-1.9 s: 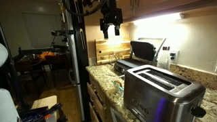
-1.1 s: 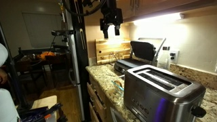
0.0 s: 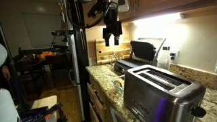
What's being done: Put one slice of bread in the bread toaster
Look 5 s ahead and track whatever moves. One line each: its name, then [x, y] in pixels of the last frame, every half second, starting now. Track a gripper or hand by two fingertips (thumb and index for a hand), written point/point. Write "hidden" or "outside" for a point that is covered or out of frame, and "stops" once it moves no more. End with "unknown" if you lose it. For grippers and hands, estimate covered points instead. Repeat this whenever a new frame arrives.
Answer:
human hand: [9, 76]/[8, 80] [9, 76]/[7, 79] outside [30, 67]/[27, 71] [30, 67]/[28, 71] [30, 67]/[28, 70] [30, 66]/[28, 70] stops
gripper: [117, 45]/[108, 46] [113, 47]/[109, 48] [108, 51]/[109, 52] [109, 57]/[112, 57] [115, 66]/[118, 64] [115, 68]/[118, 66] [111, 68]/[116, 66] [110, 72]/[115, 70] [110, 75]/[115, 74] [112, 78]/[117, 76] [115, 80]/[120, 78]

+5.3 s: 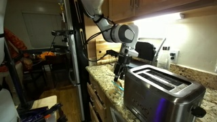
slice of bread: [121, 85] [121, 85] [122, 85] [121, 85] [122, 82] [126, 78] [126, 76] [126, 70] [126, 64] [124, 59] [124, 58]
gripper: [116, 81]/[121, 79] [116, 83]/[121, 81] [117, 84]/[119, 83] [119, 82]/[120, 82] [124, 78]/[125, 78] [128, 75]/[129, 74] [129, 72]/[129, 72] [128, 65]/[129, 65] [127, 58]/[128, 58] [125, 52]/[126, 52] [124, 51]/[126, 51]

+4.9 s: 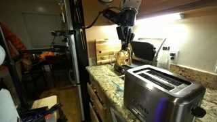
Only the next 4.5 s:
slice of bread: [124, 57] [126, 62] [131, 62] [135, 62] [137, 62] [142, 64] [147, 66] [151, 67] [153, 76] [153, 85]
human hand: [31, 66]/[28, 70] [31, 66]/[29, 70] [32, 65]/[29, 69] [32, 64]/[30, 68] [33, 63]/[31, 67] [34, 63]/[32, 67] [34, 63]/[32, 67] [34, 63]/[32, 67] [32, 64]/[30, 68] [31, 65]/[28, 69]
gripper: [124, 50]/[126, 51] [126, 55]/[128, 56] [131, 55]/[133, 56] [136, 51]/[138, 51] [138, 52]/[140, 52] [141, 57]/[143, 57] [149, 57]/[150, 57] [151, 59]/[153, 59] [149, 58]/[155, 59] [149, 58]/[155, 59]

